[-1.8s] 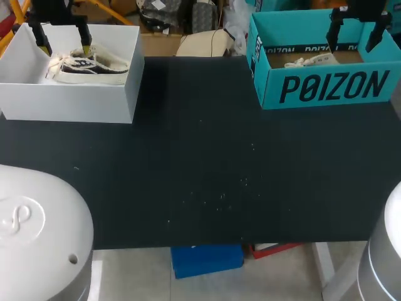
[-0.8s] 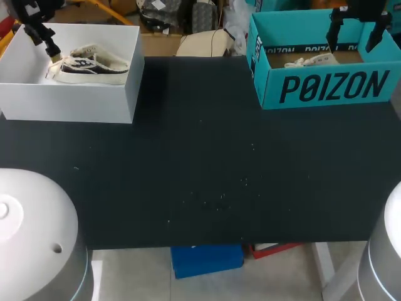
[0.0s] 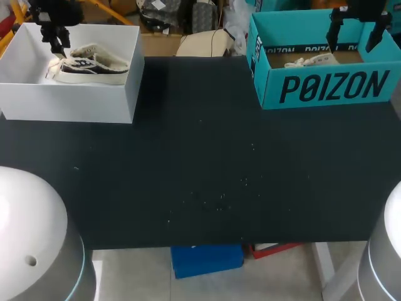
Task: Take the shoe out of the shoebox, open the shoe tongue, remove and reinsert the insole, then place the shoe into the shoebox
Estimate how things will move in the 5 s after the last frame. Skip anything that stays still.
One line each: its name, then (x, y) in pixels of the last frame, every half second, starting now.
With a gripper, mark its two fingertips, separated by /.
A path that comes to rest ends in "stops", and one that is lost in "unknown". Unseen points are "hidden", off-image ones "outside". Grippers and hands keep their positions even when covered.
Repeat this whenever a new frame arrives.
black and white canvas sneaker: (88, 66) (88, 66) (88, 67) (88, 66) (85, 56) (86, 29) (130, 43) (169, 85) (184, 137) (189, 145) (189, 144)
robot's left gripper: (68, 50)/(64, 59) (83, 56)/(75, 65) (91, 67)/(86, 74) (95, 75)/(93, 78) (89, 66)/(88, 66) (86, 34)/(86, 35) (133, 23)/(133, 24) (186, 97)/(186, 98) (193, 144)/(193, 145) (196, 155)/(196, 156) (205, 149)/(204, 159)

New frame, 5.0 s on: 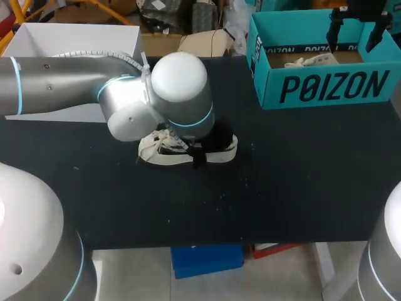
robot's left gripper: (205, 149)/(204, 159) (202, 119)/(196, 147) (151, 104)/(143, 132) (141, 101)/(133, 129) (146, 102)/(140, 131) (141, 107)/(142, 138) (138, 103)/(137, 131) (148, 93)/(146, 120) stops
robot's right gripper: (333, 52)/(364, 51) (333, 52)/(364, 51) (333, 52)/(364, 51) (333, 52)/(364, 51) (333, 52)/(364, 51) (333, 52)/(364, 51) (333, 52)/(364, 51) (333, 52)/(364, 51) (331, 51)/(363, 51) (269, 81)/(297, 70) (225, 111)/(243, 88)

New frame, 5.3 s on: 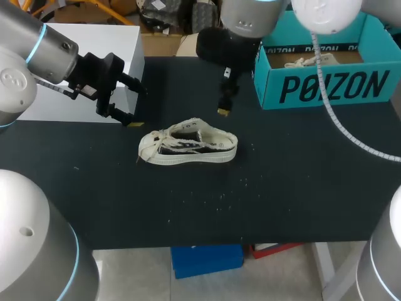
robot's left gripper: (147, 95)/(143, 121) (147, 95)/(144, 121) (147, 95)/(144, 121) (147, 95)/(144, 121) (147, 95)/(144, 121) (147, 95)/(144, 121) (147, 95)/(144, 121) (147, 95)/(143, 121) (147, 95)/(143, 121) (147, 95)/(143, 121) (151, 88)/(155, 113)
robot's right gripper: (222, 113)/(231, 87) (229, 113)/(222, 86) (232, 119)/(230, 93) (232, 130)/(235, 105) (230, 139)/(232, 115) (229, 146)/(230, 123) (225, 153)/(226, 130) (220, 159)/(221, 137) (219, 160)/(220, 138) stops

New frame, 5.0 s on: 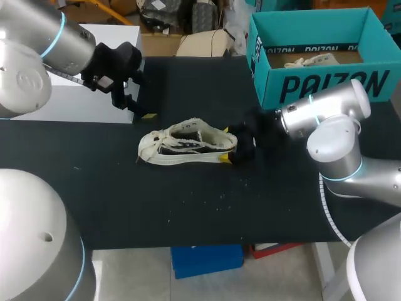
robot's left gripper: (151, 88)/(155, 113) (159, 89)/(165, 115) (165, 89)/(183, 107) (161, 93)/(189, 103) (172, 108)/(204, 108) (179, 121)/(210, 127) (178, 129)/(207, 139) (173, 130)/(199, 143) (179, 133)/(191, 139) (188, 132)/(189, 132) (179, 125)/(179, 126)

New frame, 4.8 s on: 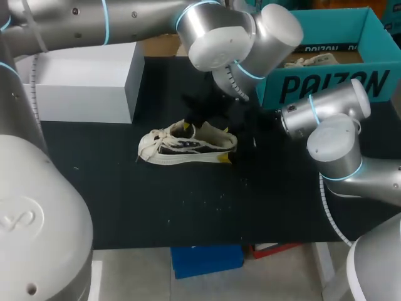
robot's left gripper: (185, 127)/(186, 128) (169, 125)/(169, 126) (153, 127)/(163, 130) (131, 124)/(160, 132) (125, 132)/(154, 139) (129, 131)/(158, 137) (143, 109)/(173, 121) (179, 93)/(203, 107) (197, 89)/(209, 107) (209, 97)/(209, 104) (203, 118)/(203, 118)

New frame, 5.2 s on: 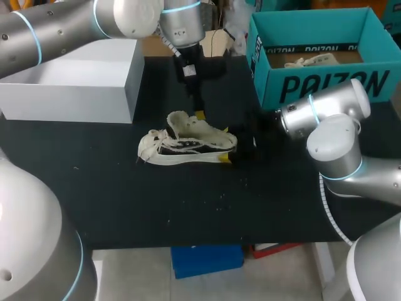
robot's left gripper: (203, 120)/(203, 120) (203, 120)/(203, 120) (200, 136)/(200, 136) (199, 148)/(199, 148) (203, 154)/(203, 154) (204, 157)/(204, 157) (204, 156)/(205, 158) (203, 152)/(204, 158) (198, 148)/(199, 157) (197, 147)/(198, 158) (193, 137)/(195, 149)

